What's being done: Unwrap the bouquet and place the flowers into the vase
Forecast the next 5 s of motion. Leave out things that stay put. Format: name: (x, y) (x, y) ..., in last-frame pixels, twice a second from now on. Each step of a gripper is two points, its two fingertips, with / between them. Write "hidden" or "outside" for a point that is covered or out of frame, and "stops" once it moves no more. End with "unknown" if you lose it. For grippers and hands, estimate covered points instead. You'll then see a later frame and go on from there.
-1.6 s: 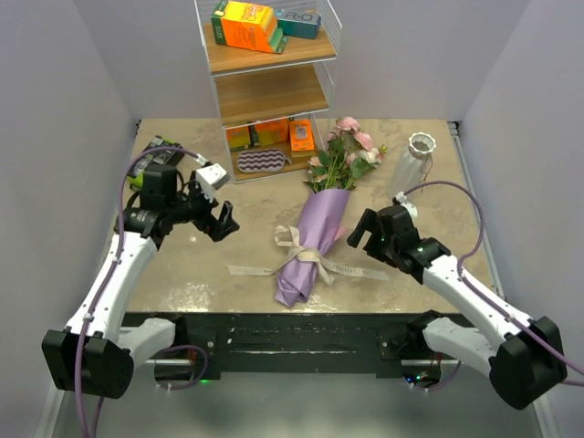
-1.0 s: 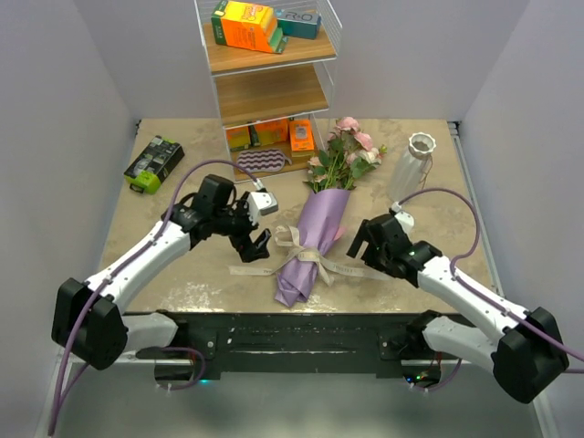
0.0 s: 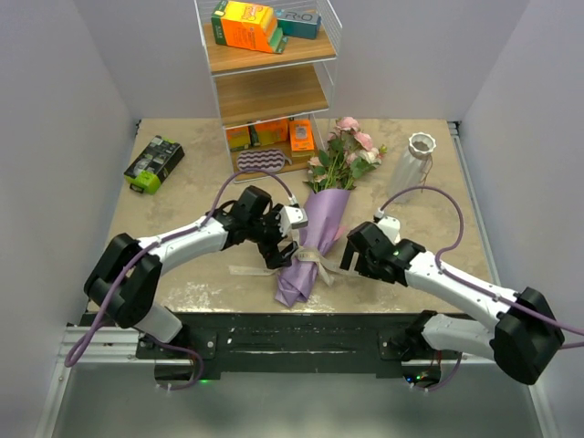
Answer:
cream ribbon: (306, 258) (305, 257) (304, 256) (304, 255) (300, 255) (297, 255) (296, 255) (296, 254) (297, 255) (296, 250) (295, 244)
robot's left gripper: (282, 238)/(291, 264) (281, 244)/(288, 265) (285, 252)/(285, 252) (284, 246)/(284, 246) (282, 246)/(282, 246) (280, 247)/(280, 247) (278, 246)/(278, 247) (280, 250)/(281, 254) (287, 240)/(290, 255) (287, 246)/(287, 246) (285, 221)/(285, 221)
robot's right gripper: (347, 264)/(378, 272) (339, 261)/(365, 278) (332, 253)/(353, 272) (343, 266)/(343, 266) (331, 258)/(348, 273) (316, 262)/(329, 274) (326, 262)/(326, 262) (341, 247)/(349, 252) (323, 251)/(342, 253) (313, 262)/(330, 258) (298, 268)/(318, 255)

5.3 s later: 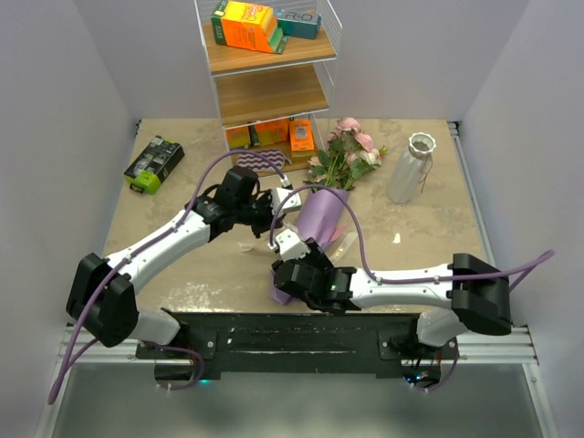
cream ribbon: (296, 243) (296, 243) (296, 243) (295, 243) (295, 243) (294, 242) (288, 237) (291, 225) (271, 231) (271, 240) (276, 246)
robot's left gripper: (282, 225)/(282, 225) (282, 225)/(282, 225) (282, 226)/(282, 226) (282, 226)/(282, 226) (280, 225)/(280, 225) (280, 224)/(280, 225) (274, 220)/(274, 220) (256, 196)/(256, 196) (172, 178)/(172, 178) (171, 171)/(195, 194) (277, 194)/(283, 217)
robot's right gripper: (294, 267)/(314, 253) (298, 252)/(313, 242) (296, 253)/(316, 240) (304, 260)/(322, 246) (302, 254)/(316, 244) (295, 253)/(305, 246) (304, 241)/(304, 241) (339, 233)/(339, 233) (419, 224)/(419, 224) (423, 203)/(456, 218) (408, 198)/(439, 209)

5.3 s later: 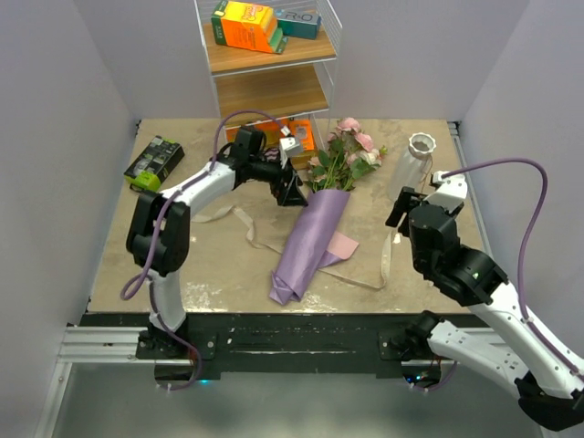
purple and pink wrapping paper: (311, 245) (311, 245) (311, 245) (313, 245) (316, 246) (319, 248) (322, 249) (326, 249) stops
robot's left gripper: (303, 184)/(309, 203) (329, 181)/(330, 200) (333, 185)/(336, 206) (332, 180)/(335, 202) (332, 199)/(332, 206) (343, 199)/(343, 199) (356, 175)/(363, 202) (320, 171)/(324, 195) (334, 186)/(330, 210) (329, 199)/(326, 216) (329, 204)/(329, 206)
robot's right gripper: (397, 201)/(426, 207) (391, 199)/(416, 204) (393, 202)/(417, 205) (390, 204)/(412, 206) (388, 205)/(410, 206) (389, 205)/(411, 206) (391, 206)/(413, 207) (391, 207)/(414, 208) (389, 211)/(410, 211) stops

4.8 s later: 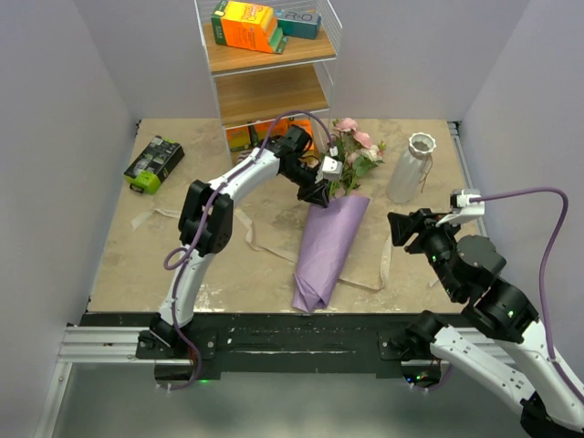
robot's left gripper: (329, 203)/(328, 206) (330, 202)/(330, 203) (343, 182)/(343, 182) (309, 209)/(311, 233) (246, 184)/(261, 204) (225, 187)/(243, 205) stops
robot's right gripper: (389, 212)/(408, 211) (390, 210)/(409, 210) (390, 209)/(408, 209) (383, 212)/(408, 211) (304, 262)/(328, 245) (301, 278)/(321, 262) (295, 277)/(317, 263) (300, 284)/(319, 270) (297, 278)/(318, 265) (306, 275)/(324, 264) (307, 277)/(324, 266)

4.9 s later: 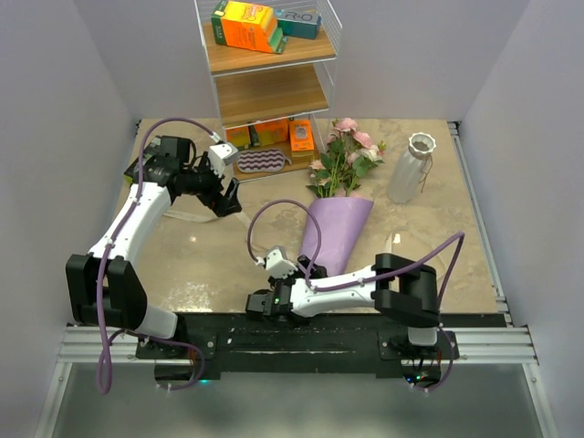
purple and pink wrapping paper: (329, 250) (329, 249) (329, 247) (327, 242) (337, 247) (339, 252) (340, 254) stops
robot's left gripper: (224, 189)/(241, 208) (224, 189)/(242, 208) (225, 191)/(242, 210) (226, 188)/(243, 207) (236, 187)/(251, 208) (267, 169)/(279, 196) (245, 156)/(263, 184) (243, 164)/(260, 193) (243, 169)/(259, 197) (240, 167)/(257, 196) (228, 158)/(251, 186)
robot's right gripper: (305, 278)/(323, 266) (310, 263)/(320, 259) (313, 251)/(318, 249) (323, 242)/(342, 242) (340, 230)/(366, 235) (341, 220)/(369, 226) (340, 253)/(370, 259) (347, 275)/(375, 282) (337, 279)/(360, 287) (332, 264)/(333, 265) (268, 251)/(268, 251)

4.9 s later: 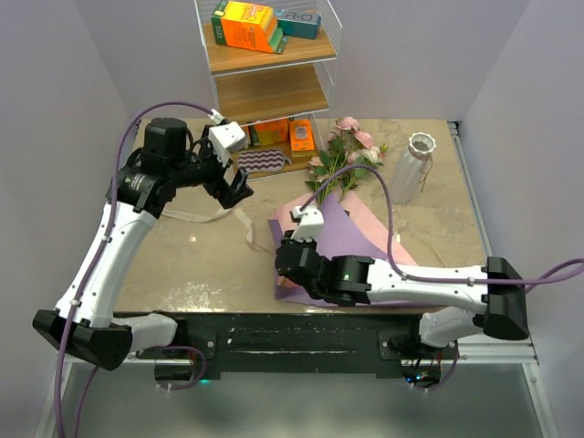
purple and pink wrapping paper: (346, 256) (333, 256) (330, 257) (327, 257) (326, 257) (326, 257) (326, 258) (327, 260) (324, 267) (320, 286) (319, 293)
robot's left gripper: (233, 162)/(253, 190) (203, 145)/(233, 167) (214, 132)/(242, 156) (277, 212)/(287, 232) (287, 217)/(296, 237) (291, 229)/(293, 234) (289, 231)/(289, 232) (280, 257)/(280, 257) (252, 310)/(252, 310) (256, 287)/(243, 312) (254, 213)/(261, 240)
robot's right gripper: (278, 249)/(278, 249) (218, 258)/(242, 248) (252, 200)/(282, 193) (342, 207)/(368, 207) (337, 215)/(363, 215) (341, 213)/(366, 213) (343, 213)/(368, 212) (354, 207)/(379, 208) (341, 211)/(367, 211) (316, 250)/(339, 245) (324, 210)/(343, 213)

